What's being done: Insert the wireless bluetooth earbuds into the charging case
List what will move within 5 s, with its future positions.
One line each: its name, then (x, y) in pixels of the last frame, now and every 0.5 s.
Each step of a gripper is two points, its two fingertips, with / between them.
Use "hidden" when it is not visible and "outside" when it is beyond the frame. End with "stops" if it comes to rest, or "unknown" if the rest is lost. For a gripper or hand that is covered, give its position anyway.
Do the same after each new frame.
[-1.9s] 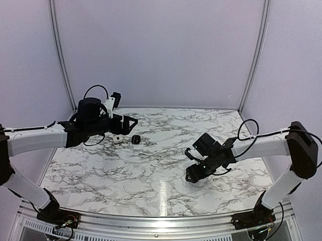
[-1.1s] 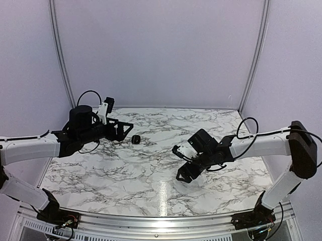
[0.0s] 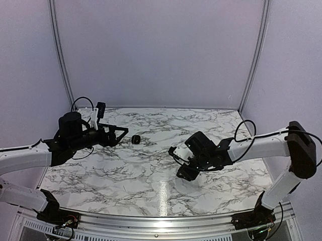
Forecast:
pink charging case: hidden hidden (159, 149) (156, 150) hidden hidden (144, 147) (143, 148) (143, 150) (144, 155) (144, 155)
robot's left gripper: (115, 128)/(127, 131) (128, 142)/(136, 145) (141, 148)/(145, 150) (147, 149)/(150, 151) (149, 150)/(152, 152) (150, 150)/(151, 150) (143, 149)/(144, 152) (140, 150)/(141, 154) (141, 150)/(142, 155) (142, 156)/(143, 161) (142, 157)/(142, 162)
robot's right gripper: (178, 175)/(183, 167) (161, 154)/(167, 143) (155, 154)/(160, 142) (152, 154)/(157, 141) (148, 155)/(153, 142) (148, 154)/(154, 140) (149, 149)/(159, 125) (145, 154)/(153, 131) (146, 148)/(155, 128) (148, 139)/(158, 121) (167, 117)/(178, 106)

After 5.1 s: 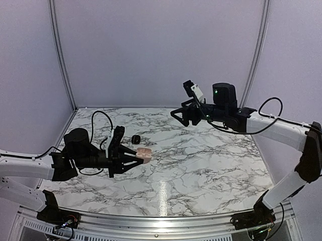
white earbud: (176, 136) (176, 136) (176, 136) (176, 136) (176, 136) (176, 136) (175, 135) (175, 135) (175, 139) (175, 147) (179, 163)
robot's right gripper: (171, 114)/(181, 106) (179, 130)/(189, 128) (175, 129)/(184, 128) (177, 133)/(182, 132) (175, 141)/(177, 140) (175, 144)/(178, 143) (175, 131)/(180, 129) (173, 136)/(178, 133) (173, 139)/(176, 136) (173, 148)/(177, 145) (174, 168)/(181, 164)

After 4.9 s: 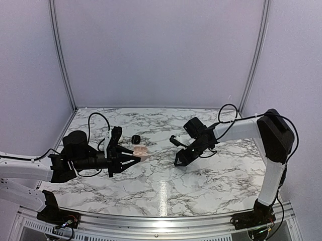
pink charging case: (140, 154) (140, 153) (139, 152) (139, 152) (138, 151) (138, 152) (137, 154) (136, 155) (133, 155) (131, 151) (131, 144)
white earbud: (179, 162) (178, 170) (176, 170) (176, 172) (175, 174) (175, 174) (175, 173) (175, 162) (169, 140) (149, 131) hidden
robot's left gripper: (138, 155)/(139, 159) (138, 154)/(139, 159) (137, 154)/(138, 158) (136, 153)/(137, 157) (136, 153)/(137, 158) (136, 153)/(137, 158) (135, 155)/(136, 159) (134, 155)/(136, 160) (130, 156)/(131, 162) (130, 156)/(131, 163) (131, 144)/(133, 149)
robot's right gripper: (176, 165)/(181, 161) (175, 175)/(180, 171) (172, 164)/(179, 157) (173, 173)/(178, 166) (174, 178)/(179, 172) (172, 170)/(175, 167) (174, 173)/(176, 170) (173, 169)/(175, 167) (171, 123)/(173, 121) (149, 134)/(150, 130) (133, 138)/(134, 134)

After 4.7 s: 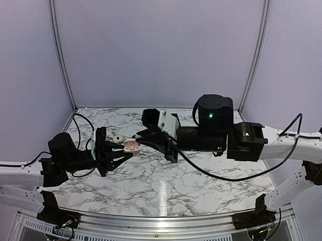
pink charging case: (132, 148) (131, 141) (131, 137) (130, 137) (129, 137) (129, 137) (128, 137) (128, 139) (128, 140) (127, 139) (127, 137)
white earbud: (136, 138) hidden hidden hidden hidden hidden hidden hidden hidden hidden (127, 137)
robot's left gripper: (130, 149)/(132, 155) (131, 143)/(133, 147) (129, 138)/(131, 143) (128, 139)/(130, 143) (128, 138)/(130, 143) (127, 139)/(130, 143) stops
robot's right gripper: (137, 139)/(138, 135) (133, 131)/(135, 127) (129, 133)/(130, 130) (128, 132)/(130, 129) (127, 131)/(129, 128) (127, 132)/(129, 129) (127, 133)/(129, 130) (125, 135)/(127, 132) (125, 139)/(126, 135) (125, 138)/(128, 134) (126, 139)/(130, 132)

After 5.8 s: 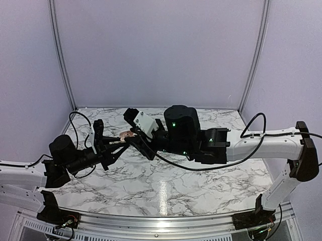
pink charging case: (128, 138) (128, 138) (128, 139) (128, 138) (131, 141) (137, 147) (137, 147) (137, 148) (137, 148) (137, 149) (136, 143)
white earbud: hidden hidden hidden hidden (134, 144) (139, 149) hidden hidden hidden hidden hidden
robot's left gripper: (126, 140)/(129, 145) (126, 141)/(129, 145) (127, 141)/(129, 146) (127, 141)/(129, 146) (130, 144)/(131, 149) (136, 150)/(136, 155) (136, 152)/(136, 157) (137, 151)/(137, 156) (137, 152)/(137, 158) (137, 152)/(137, 158) (136, 148)/(137, 154)
robot's right gripper: (126, 139)/(132, 130) (126, 140)/(132, 130) (124, 141)/(132, 129) (125, 141)/(132, 127) (135, 144)/(141, 124) (137, 157)/(142, 131) (137, 152)/(142, 126) (132, 152)/(138, 128) (128, 152)/(133, 128) (126, 151)/(131, 128) (127, 151)/(130, 129)

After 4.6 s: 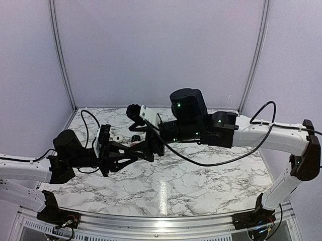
pink charging case: (137, 149) (136, 142) (126, 140) (126, 141) stops
robot's left gripper: (137, 152)/(137, 158) (135, 144)/(136, 149) (124, 142)/(126, 146) (124, 144)/(125, 148) stops
robot's right gripper: (126, 151)/(131, 129) (129, 147)/(132, 123) (158, 132)/(165, 118) (160, 158)/(166, 152) (157, 157)/(162, 152) (155, 161)/(164, 153) (157, 161)/(165, 153) (166, 162)/(173, 155) (154, 152)/(160, 145) (157, 161)/(160, 157) (158, 163)/(159, 161)

